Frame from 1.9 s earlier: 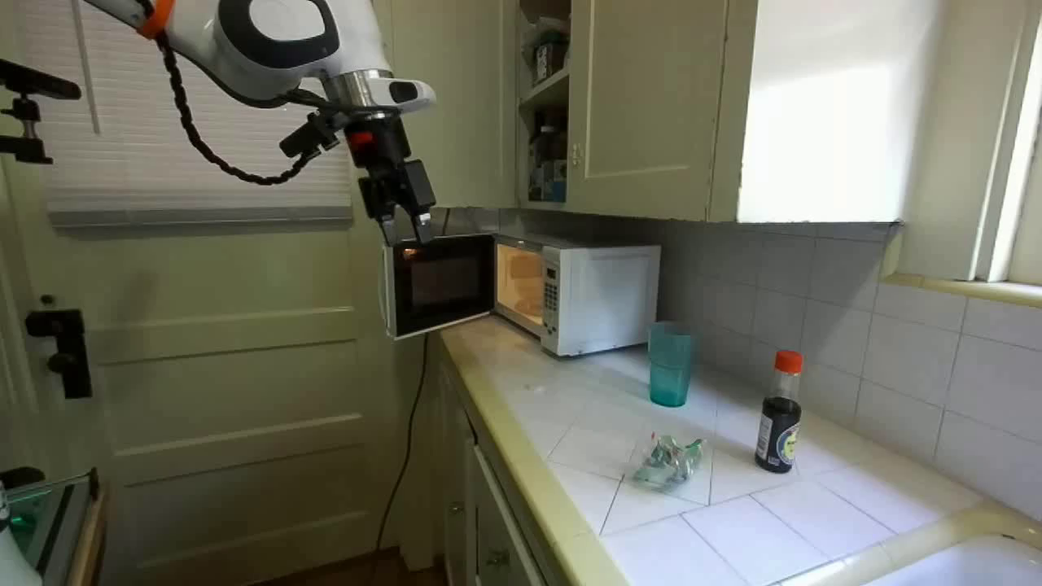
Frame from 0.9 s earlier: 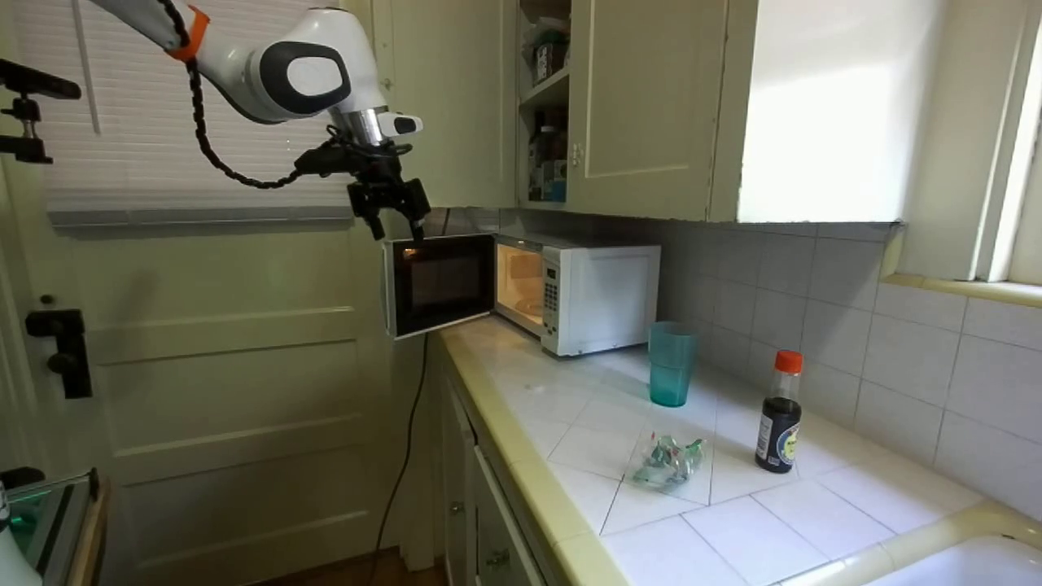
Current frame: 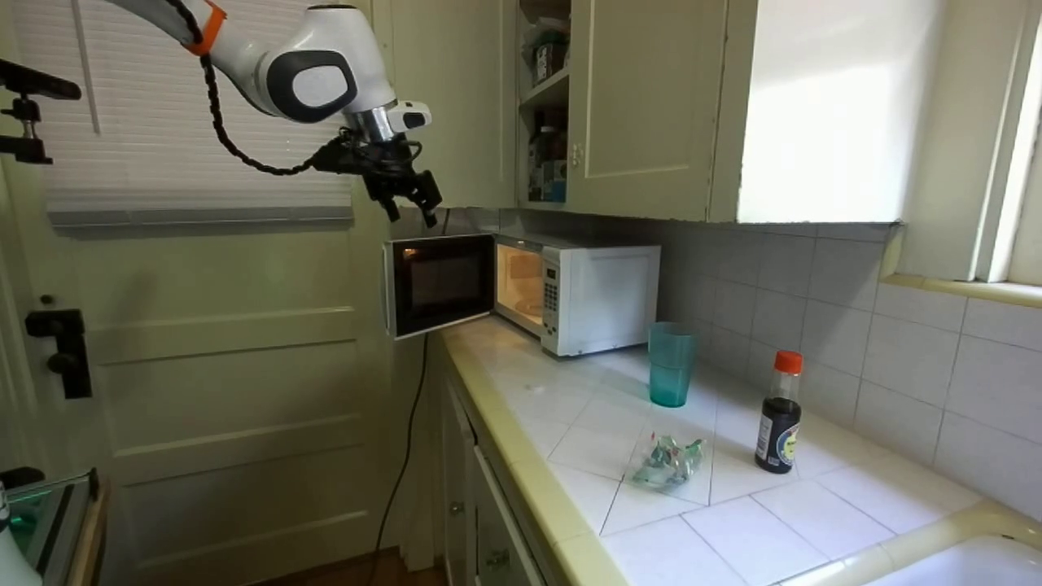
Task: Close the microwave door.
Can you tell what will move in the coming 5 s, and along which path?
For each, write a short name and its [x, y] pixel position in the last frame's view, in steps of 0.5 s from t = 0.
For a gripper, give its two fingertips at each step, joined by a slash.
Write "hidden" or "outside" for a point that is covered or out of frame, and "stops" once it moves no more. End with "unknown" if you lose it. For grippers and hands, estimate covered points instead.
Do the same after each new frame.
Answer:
white microwave door: [443, 283] [443, 283] [443, 283] [443, 283] [443, 283] [445, 284] [457, 287] [474, 290] [484, 290] [493, 291] [502, 290]
gripper: [432, 226]/[398, 222] [424, 235]/[393, 220] [420, 248]/[390, 232] [423, 242]/[395, 226] [411, 249]/[388, 232] [411, 259]/[393, 246] [422, 261]/[413, 251] [457, 249]/[454, 244] [441, 255]/[436, 247] [474, 273]/[466, 266] [499, 281]/[486, 277]

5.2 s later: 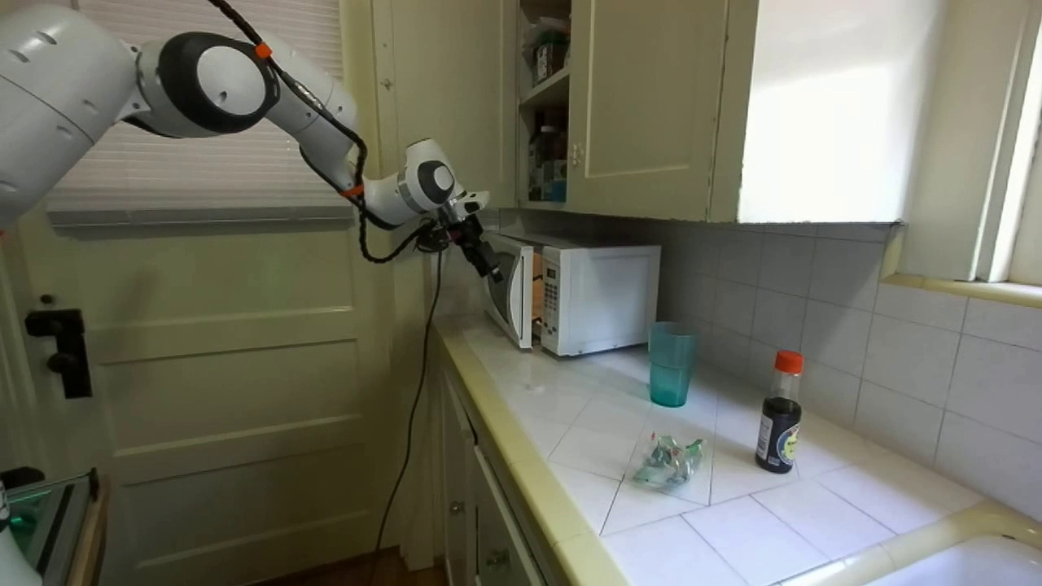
gripper: [501, 281]/[487, 276] [529, 264]/[514, 264] [543, 265]/[526, 268] [541, 263]/[528, 270] [523, 262]/[517, 269] [510, 255]/[501, 256] [499, 263]/[492, 258] [493, 269]/[486, 268] [506, 265]/[497, 263] [532, 262]/[522, 263] [546, 268]/[534, 270]

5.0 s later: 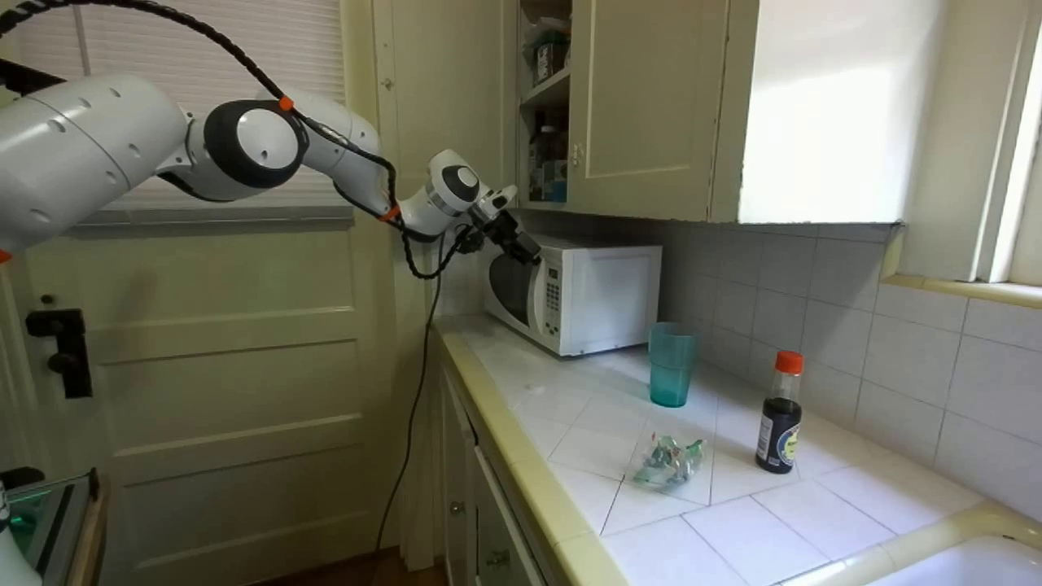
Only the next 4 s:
gripper: [546, 268]/[534, 270] [508, 267]/[494, 266] [489, 280]/[477, 275] [498, 277]/[486, 274] [524, 269]/[507, 270] [528, 267]/[511, 268] [529, 267]/[514, 267] [528, 268]/[515, 268] [504, 262]/[489, 259]

